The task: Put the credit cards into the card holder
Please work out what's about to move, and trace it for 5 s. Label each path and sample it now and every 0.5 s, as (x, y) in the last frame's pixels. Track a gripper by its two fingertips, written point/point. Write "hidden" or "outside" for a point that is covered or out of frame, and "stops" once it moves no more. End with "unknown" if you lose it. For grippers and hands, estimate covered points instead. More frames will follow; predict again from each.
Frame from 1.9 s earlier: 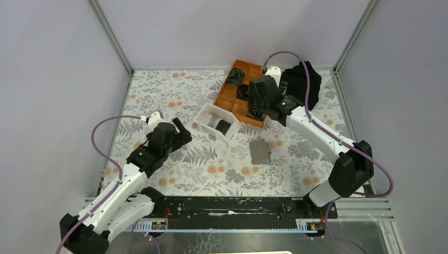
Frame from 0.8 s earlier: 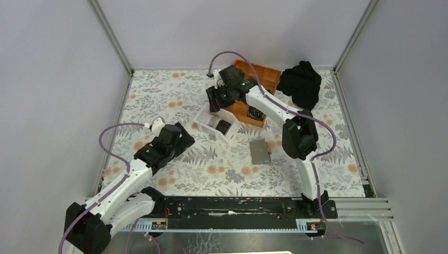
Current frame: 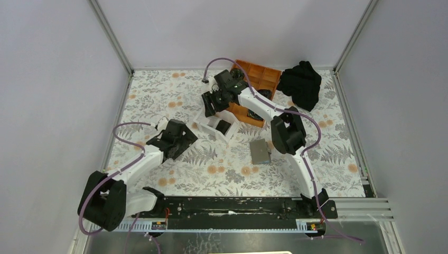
gold credit card with black stripe: hidden (216, 114) (216, 114) (216, 114) (216, 114) (219, 114) (220, 114) (223, 110) (226, 111) (225, 131) (222, 137)
robot's left gripper: (182, 150)/(195, 138) (184, 146)/(196, 133) (184, 138)/(196, 125) (182, 136)/(195, 124) (182, 135)/(195, 123) (183, 126)/(196, 114) (183, 125)/(196, 114) (179, 118)/(192, 106) (186, 117)/(199, 110) (205, 124)/(213, 125) (211, 133)/(215, 135)
robot's right gripper: (206, 116)/(214, 111) (205, 116)/(211, 113) (206, 115)/(209, 113) (208, 113)/(209, 112) (211, 112)/(212, 111) (214, 112)/(215, 111) (220, 109)/(220, 109) (225, 98)/(225, 98) (229, 100)/(229, 100) (230, 126)/(230, 126) (228, 128)/(228, 128)

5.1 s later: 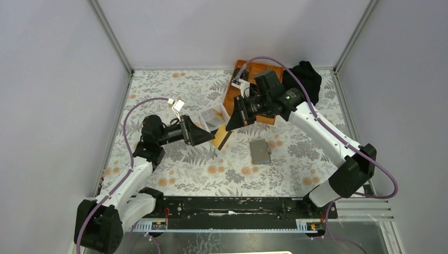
gold credit card with black stripe: (222, 138) (220, 138) (221, 137) (222, 133) (219, 123) (220, 115) (225, 116) (231, 112) (232, 112) (238, 114) (250, 121)
robot's left gripper: (211, 133)/(215, 136) (217, 138)/(219, 139) (219, 139)/(219, 139) (220, 134)/(220, 134) (218, 125)/(218, 125) (218, 116)/(218, 116) (224, 118)/(224, 118) (229, 113)/(229, 113) (231, 114)/(231, 114) (226, 126)/(227, 121) (233, 134)/(236, 132)
robot's right gripper: (227, 129)/(227, 129) (224, 129)/(224, 129) (227, 129)/(227, 129) (227, 124)/(230, 124) (233, 120)/(238, 120) (253, 100)/(268, 102) (238, 106)/(248, 107) (234, 113)/(240, 114) (235, 114)/(236, 114) (237, 116)/(237, 116) (259, 127)/(259, 127)

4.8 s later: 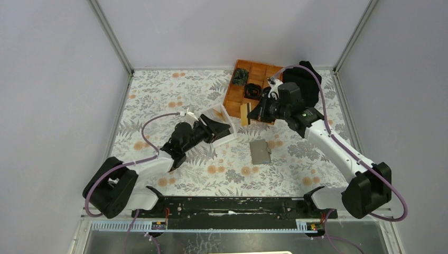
gold credit card with black stripe: (246, 114) (255, 129) (264, 145) (270, 153) (270, 155) (269, 155) (268, 154) (267, 154) (265, 154) (263, 151) (261, 148)
robot's left gripper: (227, 128)/(230, 125) (240, 146)/(244, 145) (242, 152)/(247, 152) (245, 153)/(250, 152) (244, 154)/(249, 153) (244, 154)/(249, 154) (245, 154)/(250, 153) (245, 154)/(250, 154) (244, 154)/(249, 154) (244, 155)/(248, 155) (241, 156)/(245, 156)
robot's right gripper: (248, 116)/(248, 116) (266, 137)/(266, 137) (268, 148)/(268, 148) (272, 151)/(272, 151) (272, 154)/(272, 154) (269, 154)/(269, 154) (270, 155)/(270, 155) (268, 156)/(268, 156) (267, 156)/(267, 156) (265, 152)/(265, 152) (262, 151)/(262, 151)

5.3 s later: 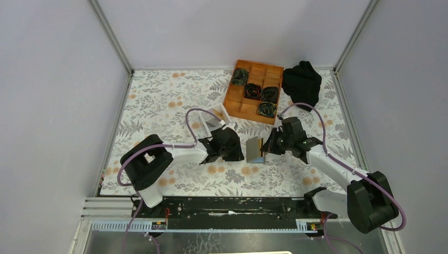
gold credit card with black stripe: (260, 147) (256, 146) (250, 145) (243, 145) (241, 151) stops
grey card holder with blue lining: (255, 151) (255, 150) (253, 150) (250, 150) (247, 151) (241, 153) (237, 154) stops
robot's left gripper: (239, 158)/(243, 157) (239, 158)/(243, 157) (239, 158)/(243, 158) (238, 159)/(242, 158) (235, 160)/(240, 160) (218, 168)/(224, 167) (218, 159)/(224, 158) (226, 157)/(230, 156) (226, 158)/(227, 158) (224, 160)/(225, 160) (223, 161)/(224, 161)
robot's right gripper: (261, 149)/(261, 149) (258, 146)/(258, 146) (251, 147)/(251, 147) (246, 147)/(246, 147) (242, 153)/(242, 153) (238, 154)/(238, 154) (238, 153)/(238, 153) stops

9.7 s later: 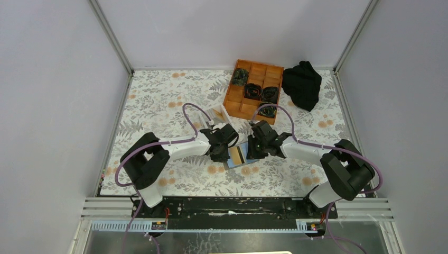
robot's left gripper: (222, 161)/(223, 161) (222, 161)/(223, 161) (222, 161)/(223, 161) (222, 161)/(223, 161) (221, 160)/(224, 160) (219, 156)/(224, 155) (206, 154)/(215, 152) (198, 156)/(207, 152) stops
robot's right gripper: (248, 157)/(249, 157) (246, 154)/(246, 154) (244, 154)/(244, 154) (239, 156)/(239, 156) (240, 156)/(242, 156) (242, 154)/(244, 153) (231, 133)/(236, 131) (209, 113)/(217, 111) (210, 113)/(218, 110) (211, 115)/(218, 114) (213, 114)/(216, 114)

